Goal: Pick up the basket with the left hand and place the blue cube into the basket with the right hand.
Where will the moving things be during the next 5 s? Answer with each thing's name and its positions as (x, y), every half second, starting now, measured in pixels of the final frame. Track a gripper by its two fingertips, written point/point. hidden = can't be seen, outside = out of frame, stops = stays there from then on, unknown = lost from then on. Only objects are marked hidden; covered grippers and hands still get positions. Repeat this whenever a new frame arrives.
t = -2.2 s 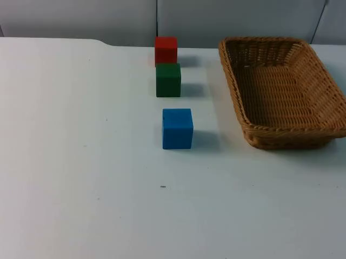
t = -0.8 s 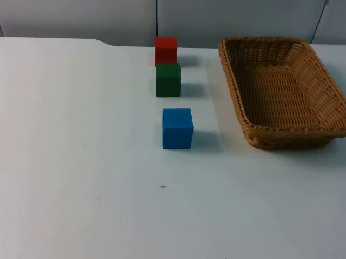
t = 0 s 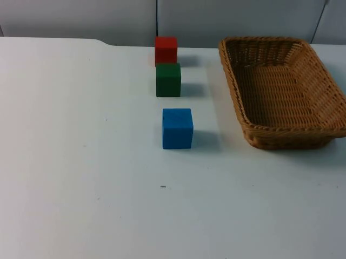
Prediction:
brown wicker basket: (285, 92) (285, 92) (285, 92) (285, 92) (285, 92) (285, 92) (285, 92) (289, 94) (299, 100) (308, 105) (319, 70)
robot's left gripper: outside outside (201, 15)/outside (223, 70)/(277, 56) (232, 97)/(286, 90) (218, 112)/(268, 107) (217, 115)/(266, 110) (225, 118)/(274, 113) (232, 127)/(274, 124) (250, 126)/(257, 126) (262, 94)/(269, 92)

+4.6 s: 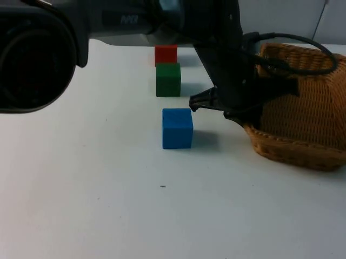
brown wicker basket: (310, 106) (321, 62) (251, 59) (180, 57) (110, 55) (26, 68) (10, 72) (12, 75) stops
robot's left gripper: (252, 127)/(258, 127) (263, 81)/(269, 80) (235, 28)/(242, 26) (168, 19)/(174, 16) (35, 79)/(42, 76) outside outside outside outside stops
robot's right gripper: outside outside outside outside outside outside outside outside outside (174, 49)/(229, 52) (158, 112)/(208, 114)

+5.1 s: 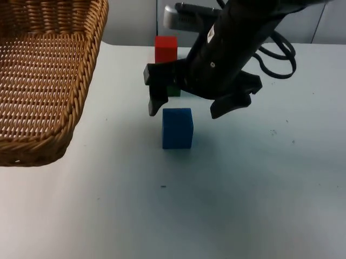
brown wicker basket: (12, 77) (12, 77) (12, 77) (13, 77) (17, 80) (36, 92) (46, 93) (49, 89) stops
blue cube: (177, 128) (177, 128) (177, 124) (176, 117) (176, 111) hidden (75, 28) (65, 52) (55, 72) (49, 79) (49, 80)
robot's right gripper: (155, 114)/(204, 116) (151, 128)/(198, 129) (153, 136)/(198, 135) (161, 132)/(187, 132) (159, 83)/(186, 84) outside outside (38, 56)/(71, 53) (35, 86)/(67, 82) (8, 55)/(67, 48) (5, 10)/outside

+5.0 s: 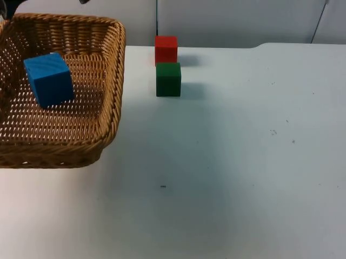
brown wicker basket: (50, 91) (50, 91) (49, 90) (49, 101) (50, 113) (50, 124) (49, 126) stops
blue cube: (49, 80) (50, 80) (48, 79) (50, 92) (51, 104) (53, 116) stops
robot's left gripper: outside outside outside outside outside outside outside/(3, 157) outside outside outside outside
robot's right gripper: (5, 10)/outside outside outside (114, 46)/(173, 18) (178, 103)/(233, 68) (237, 109)/(289, 67) (292, 94)/(341, 49) (313, 104)/outside outside outside outside

